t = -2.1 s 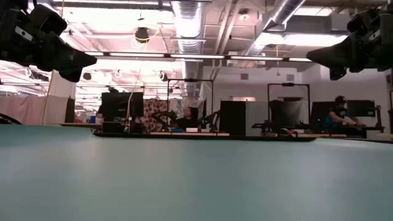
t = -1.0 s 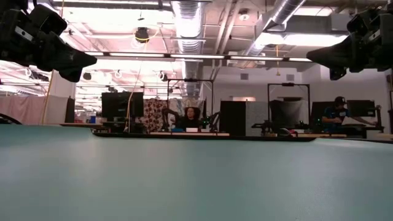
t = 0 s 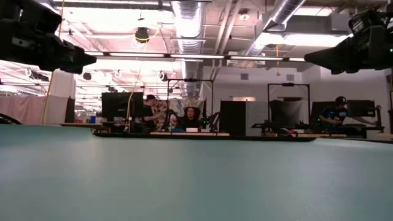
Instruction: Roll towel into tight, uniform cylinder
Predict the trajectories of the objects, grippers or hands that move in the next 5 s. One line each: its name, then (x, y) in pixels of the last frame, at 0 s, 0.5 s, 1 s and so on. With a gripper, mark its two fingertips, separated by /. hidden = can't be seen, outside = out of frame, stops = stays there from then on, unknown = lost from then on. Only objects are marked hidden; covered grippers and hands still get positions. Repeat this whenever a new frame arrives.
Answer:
pink towel: hidden hidden hidden hidden hidden hidden hidden (26, 122) (128, 104) (230, 86) (230, 94)
robot's left gripper: (94, 56)/(94, 56) (90, 36)/(89, 36) outside (75, 45)/(65, 32) (7, 112)/outside outside outside (55, 97)/(55, 97) outside outside outside
robot's right gripper: (305, 64)/(304, 65) (304, 65)/(303, 66) (304, 59)/(304, 61) (304, 65)/(304, 67) (304, 67)/(303, 68) (304, 67)/(303, 69) (304, 67)/(303, 69) (304, 60)/(304, 62) (309, 44)/(308, 47) (319, 36)/(313, 42) (303, 41)/(297, 47)

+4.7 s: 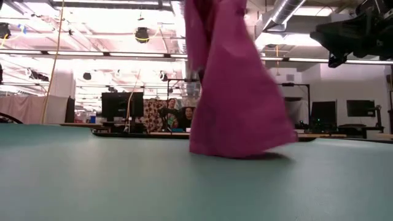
pink towel: (235, 91) (227, 95) (219, 100) (211, 104) (211, 103) (211, 103) (212, 102) (220, 108) (234, 110) (250, 110) (263, 124)
robot's left gripper: outside outside outside outside outside outside outside (204, 7)/(204, 6) (182, 76)/(179, 75) (197, 99)/(196, 100) (208, 84)/(207, 82)
robot's right gripper: (315, 37)/(309, 44) (287, 33)/(284, 38) (236, 43)/(237, 39) (229, 36)/(232, 32) (237, 34)/(240, 29) (241, 31)/(245, 26) (232, 26)/(235, 23) (251, 33)/(251, 33) (282, 28)/(282, 28) (310, 35)/(310, 35) (332, 105)/(332, 105)

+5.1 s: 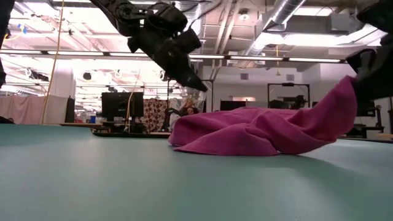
pink towel: (265, 127) (264, 129) (261, 130) (257, 131) (253, 132) (252, 132) (250, 133) (238, 129) (219, 108) (197, 86) (185, 102)
robot's left gripper: (206, 90)/(204, 88) (198, 130)/(198, 129) (197, 132)/(197, 132) (191, 59)/(191, 59) (189, 108)/(188, 106) (195, 124)/(193, 122) (208, 141)/(205, 140) (206, 128)/(206, 128) (183, 52)/(183, 52) (141, 25)/(141, 25) (99, 103)/(98, 103)
robot's right gripper: (337, 113)/(337, 113) (333, 119)/(333, 119) (330, 120)/(329, 119) (311, 121)/(310, 120) (315, 122)/(314, 122) (303, 128)/(303, 128) (301, 131)/(301, 131) (301, 131)/(301, 131) (282, 106)/(283, 106) (274, 87)/(275, 87) (276, 90)/(276, 90)

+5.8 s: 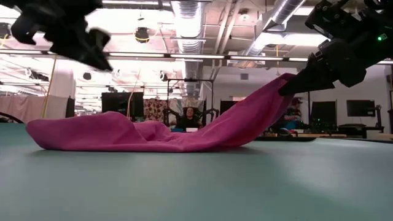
pink towel: (166, 127) (166, 127) (166, 127) (166, 127) (163, 124) (168, 113) (174, 103) (179, 93) (184, 83) (187, 76) (182, 81)
robot's left gripper: (113, 67)/(107, 67) (84, 101)/(82, 96) (77, 121)/(78, 114) (72, 129)/(73, 120) (74, 107)/(74, 93) (80, 117)/(81, 111) (107, 75)/(107, 75) (123, 1)/(123, 1) outside outside (128, 3)/(128, 3)
robot's right gripper: (278, 95)/(278, 95) (278, 96)/(278, 96) (278, 96)/(278, 96) (278, 96)/(278, 96) (278, 96)/(278, 96) (278, 97)/(278, 97) (270, 78)/(271, 78) (247, 18)/(248, 18) outside (247, 8)/(248, 8) (244, 6)/(245, 6)

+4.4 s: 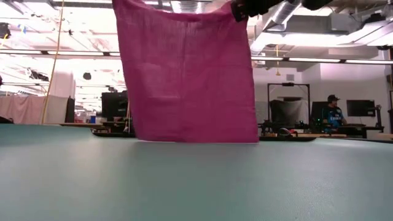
pink towel: (189, 76) (183, 80) (175, 85) (181, 91) (182, 105) (180, 113) (177, 121) (174, 129) (172, 140) (172, 145) (172, 145)
robot's left gripper: outside outside (107, 27)/(107, 27) (86, 50)/(86, 50) (100, 51)/(100, 51) (99, 78)/(99, 78) (102, 88)/(102, 88) (102, 92)/(102, 92) (101, 101)/(103, 102) (120, 79)/(119, 75) (83, 132)/(83, 132)
robot's right gripper: (248, 10)/(248, 10) (250, 5)/(250, 5) (245, 25)/(246, 25) (278, 24)/(278, 24) (280, 59)/(280, 59) (277, 90)/(277, 90) (274, 117)/(274, 117) (269, 122)/(271, 122) (266, 123)/(273, 121) (242, 90)/(248, 89) (249, 122)/(252, 119)

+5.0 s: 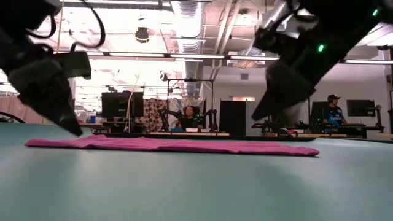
pink towel: (172, 145) (174, 145) (201, 152) (201, 152) (201, 152) (201, 152) (193, 155) (165, 157) (160, 160) (156, 162) (154, 161)
robot's left gripper: (83, 132)/(83, 132) (73, 149)/(73, 149) (95, 135)/(95, 135) (124, 96)/(124, 96) (126, 111)/(126, 111) (122, 139)/(122, 139) (119, 147)/(119, 147) (128, 143)/(128, 143) (130, 106)/(130, 106) (110, 143)/(108, 143) (92, 146)/(89, 146)
robot's right gripper: (249, 122)/(252, 119) (251, 157)/(253, 155) (229, 151)/(228, 149) (177, 109)/(178, 107) (189, 125)/(189, 125) (193, 142)/(193, 142) (199, 151)/(199, 150) (203, 137)/(204, 137) (185, 129)/(185, 128) (186, 129)/(187, 129) (198, 139)/(198, 139)

